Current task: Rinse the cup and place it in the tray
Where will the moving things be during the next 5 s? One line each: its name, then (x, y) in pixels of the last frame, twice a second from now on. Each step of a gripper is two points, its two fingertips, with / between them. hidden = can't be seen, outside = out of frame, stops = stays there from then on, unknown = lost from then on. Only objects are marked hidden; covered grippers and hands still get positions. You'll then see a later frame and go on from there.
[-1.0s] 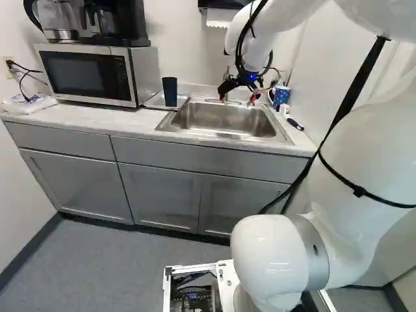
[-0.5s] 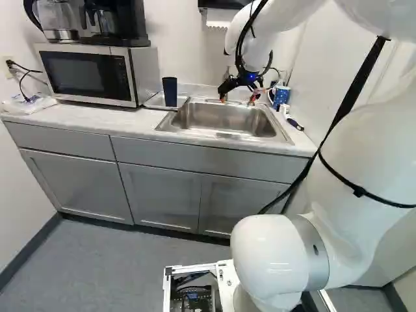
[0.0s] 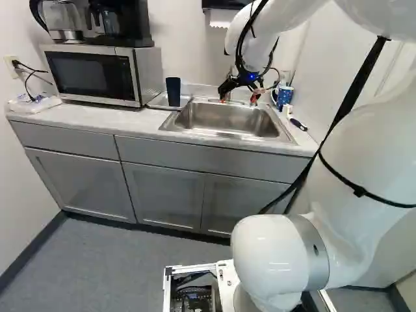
black gripper with red fingertips: (223, 102)/(252, 101) (223, 102)/(252, 101) (223, 102)/(252, 101) (223, 102)/(252, 101) (223, 102)/(252, 101) (223, 102)/(252, 101) (223, 102)/(252, 101) (223, 103)/(252, 102) (221, 106)/(250, 106) (219, 111)/(247, 110) (216, 117)/(243, 117)

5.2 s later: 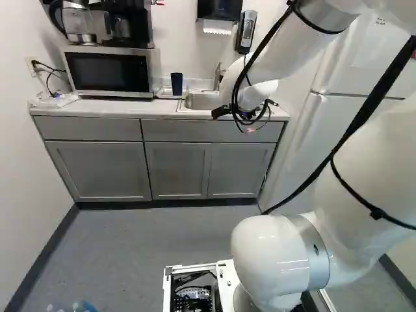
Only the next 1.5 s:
black gripper with red fingertips: (214, 120)/(242, 120) (213, 127)/(239, 129) (212, 135)/(238, 136) (211, 142)/(237, 144)

